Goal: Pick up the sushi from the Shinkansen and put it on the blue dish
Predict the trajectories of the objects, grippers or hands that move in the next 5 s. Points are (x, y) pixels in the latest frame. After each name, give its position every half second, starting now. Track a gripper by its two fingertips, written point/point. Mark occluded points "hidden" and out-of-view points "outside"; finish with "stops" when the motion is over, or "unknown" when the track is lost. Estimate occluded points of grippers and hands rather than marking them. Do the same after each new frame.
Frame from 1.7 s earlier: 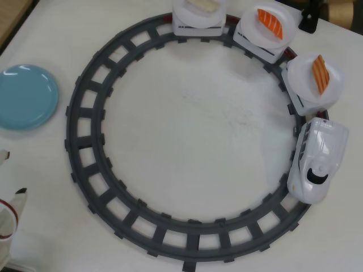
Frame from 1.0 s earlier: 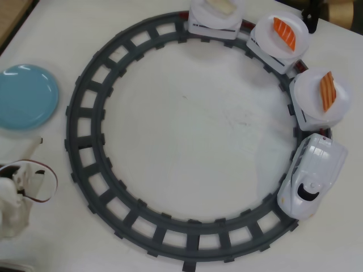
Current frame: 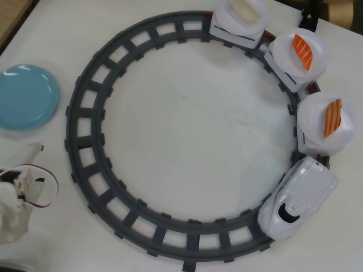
orange-brown striped sushi: (333, 117) (332, 130) (331, 144) (328, 157) (323, 169) (317, 181) (309, 193) (300, 204) (289, 214) (276, 223) (264, 230)
bright orange salmon sushi: (302, 52) (309, 63) (315, 73) (321, 84) (325, 97) (328, 109) (329, 122) (329, 135) (326, 148) (322, 160) (317, 173)
cream-white sushi: (244, 10) (255, 15) (266, 20) (276, 26) (286, 34) (296, 43) (304, 52) (312, 62) (318, 74) (323, 86) (327, 98)
white toy Shinkansen train: (298, 198) (288, 207) (278, 216) (267, 224) (254, 229) (240, 235) (226, 238) (210, 240) (194, 239) (180, 238) (164, 234)
white round plate: (327, 121) (326, 133) (325, 145) (323, 158) (318, 170) (312, 181) (305, 193) (296, 204) (285, 213) (273, 221) (263, 227)
white round plate: (299, 53) (306, 64) (312, 75) (318, 86) (322, 98) (325, 110) (327, 123) (327, 135) (325, 148) (322, 160) (317, 173)
white round plate: (242, 12) (253, 18) (263, 23) (274, 29) (284, 37) (293, 45) (302, 55) (309, 65) (315, 77) (320, 88) (324, 101)
white robot gripper: (43, 147)/(44, 180) (89, 165)/(85, 196) (134, 183)/(125, 211) (172, 199)/(159, 225) (180, 205)/(164, 232) (182, 210)/(168, 241) (168, 216)/(167, 256) (172, 233)/(175, 268) (198, 230)/(201, 265) (213, 226)/(219, 260) (228, 211)/(238, 248)

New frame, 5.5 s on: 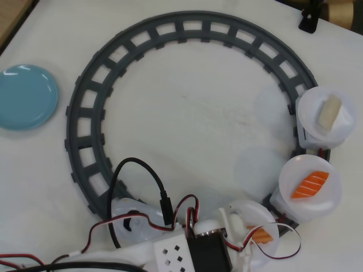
orange-brown striped sushi: (250, 235) (234, 239) (218, 239) (203, 239) (191, 236) (142, 181) (64, 125) (24, 107) (14, 105) (14, 104) (19, 106)
bright orange salmon sushi: (310, 185) (302, 195) (292, 205) (281, 215) (275, 219) (262, 225) (248, 231) (233, 234) (218, 236) (202, 237) (187, 236)
cream-white sushi: (330, 112) (331, 126) (329, 139) (327, 152) (325, 159) (320, 171) (314, 183) (306, 195) (296, 206) (285, 215) (273, 222)
white toy Shinkansen train: (150, 229) (138, 222) (127, 214) (117, 206) (112, 201) (104, 190) (97, 179) (91, 166) (87, 153) (83, 140) (82, 127)
white round plate: (247, 233) (233, 237) (217, 238) (202, 239) (193, 239) (176, 236) (162, 231) (148, 225) (134, 218) (122, 209) (111, 199)
white round plate: (310, 185) (302, 196) (293, 206) (282, 215) (275, 219) (263, 226) (249, 232) (235, 236) (219, 238) (203, 238) (188, 237)
white round plate: (327, 114) (328, 127) (327, 140) (324, 152) (323, 159) (318, 171) (312, 183) (304, 194) (295, 204) (284, 214) (272, 222)
white robot gripper: (231, 210)/(240, 249) (222, 219)/(228, 253) (213, 228)/(216, 250) (204, 233)/(206, 246) (192, 230)/(195, 243) (142, 174)/(147, 187) (70, 118)/(69, 132) (29, 100)/(31, 113) (19, 97)/(22, 109) (18, 96)/(22, 108) (15, 93)/(24, 110)

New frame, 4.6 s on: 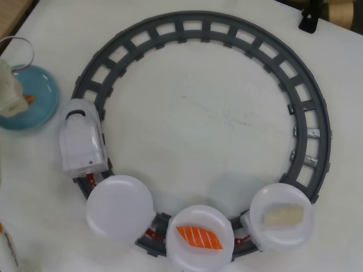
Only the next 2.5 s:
bright orange salmon sushi: (199, 237) (184, 235) (168, 232) (154, 225) (140, 218) (126, 211)
cream-white sushi: (283, 217) (271, 224) (256, 230) (240, 233) (225, 236) (210, 239)
white toy Shinkansen train: (83, 138) (82, 125) (81, 111) (84, 100) (87, 89) (90, 78)
white round plate: (120, 207) (109, 197) (99, 186) (93, 173) (87, 161) (81, 148)
white round plate: (200, 239) (185, 237) (169, 233) (155, 227) (141, 220) (127, 214)
white round plate: (282, 215) (270, 223) (256, 230) (241, 232) (226, 235) (210, 238)
white robot gripper: (19, 96)/(23, 108) (14, 92)/(24, 110) (11, 92)/(20, 110) outside outside outside

